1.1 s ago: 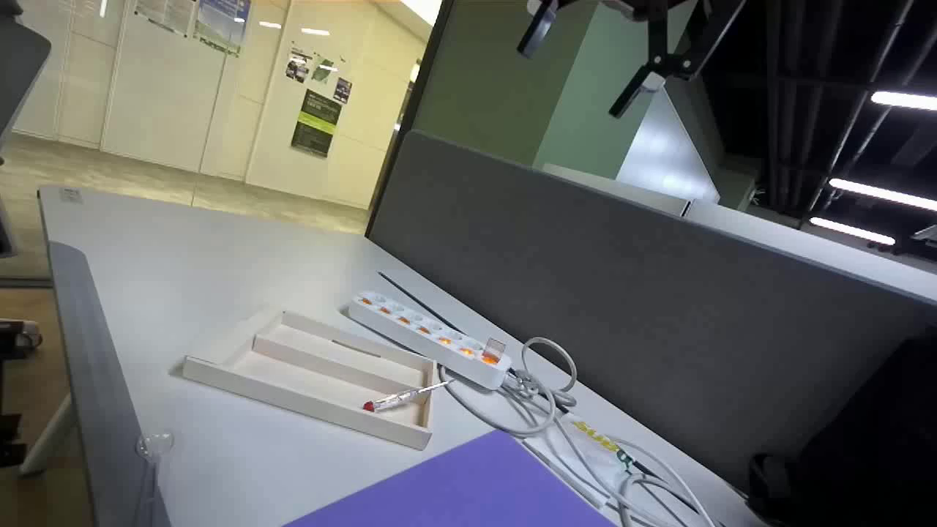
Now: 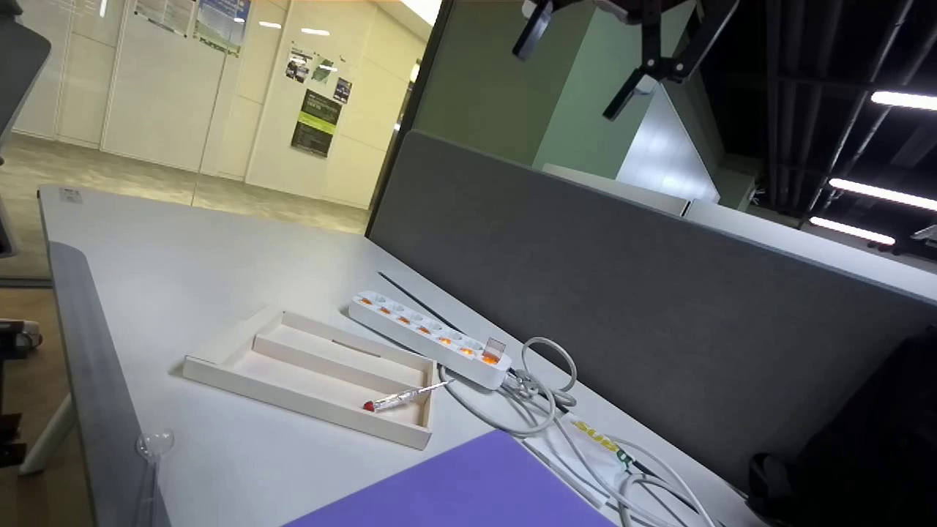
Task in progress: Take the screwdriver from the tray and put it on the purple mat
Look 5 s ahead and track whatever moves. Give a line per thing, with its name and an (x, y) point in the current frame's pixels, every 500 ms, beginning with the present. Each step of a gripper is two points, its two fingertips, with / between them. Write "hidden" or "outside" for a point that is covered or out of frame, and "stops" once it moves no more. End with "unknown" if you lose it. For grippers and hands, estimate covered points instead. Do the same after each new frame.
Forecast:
gripper: (608, 117)/(525, 61) (540, 194)/(467, 151) (475, 264)/(409, 226) (445, 313)/(382, 279) (444, 355)/(379, 327) (431, 379)/(368, 350) (426, 387)/(364, 357) (440, 403)/(374, 377) (426, 409)/(364, 385) (416, 398)/(360, 374) (405, 410)/(374, 394)

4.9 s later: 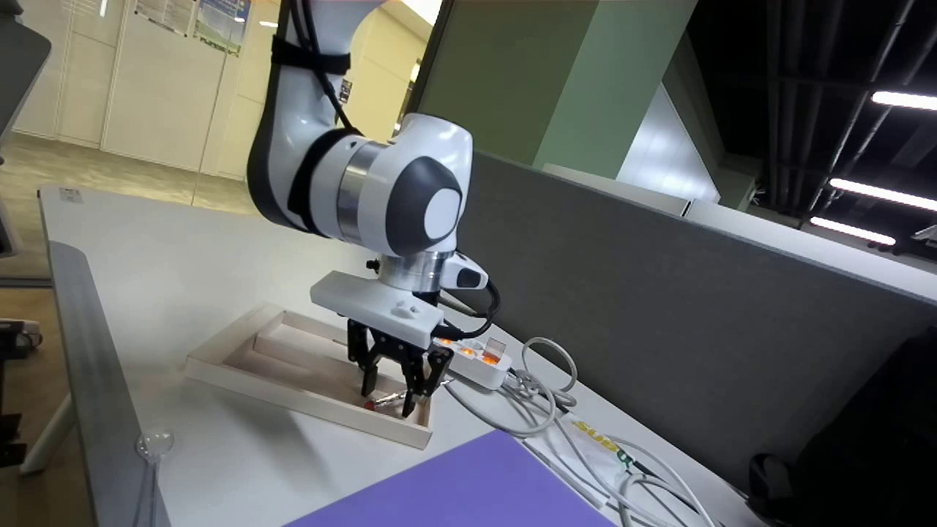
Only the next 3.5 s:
clear screwdriver with red cap: (406, 395) (399, 391) (443, 403) (492, 416) (483, 443) (470, 471) (465, 484) (467, 483)
gripper: (408, 409)/(369, 391) (401, 404)/(390, 398) (443, 386)/(433, 380) (503, 424)/(492, 417) (479, 491)/(468, 480) (460, 499)/(451, 487) (464, 505)/(438, 464) (483, 498)/(437, 439)

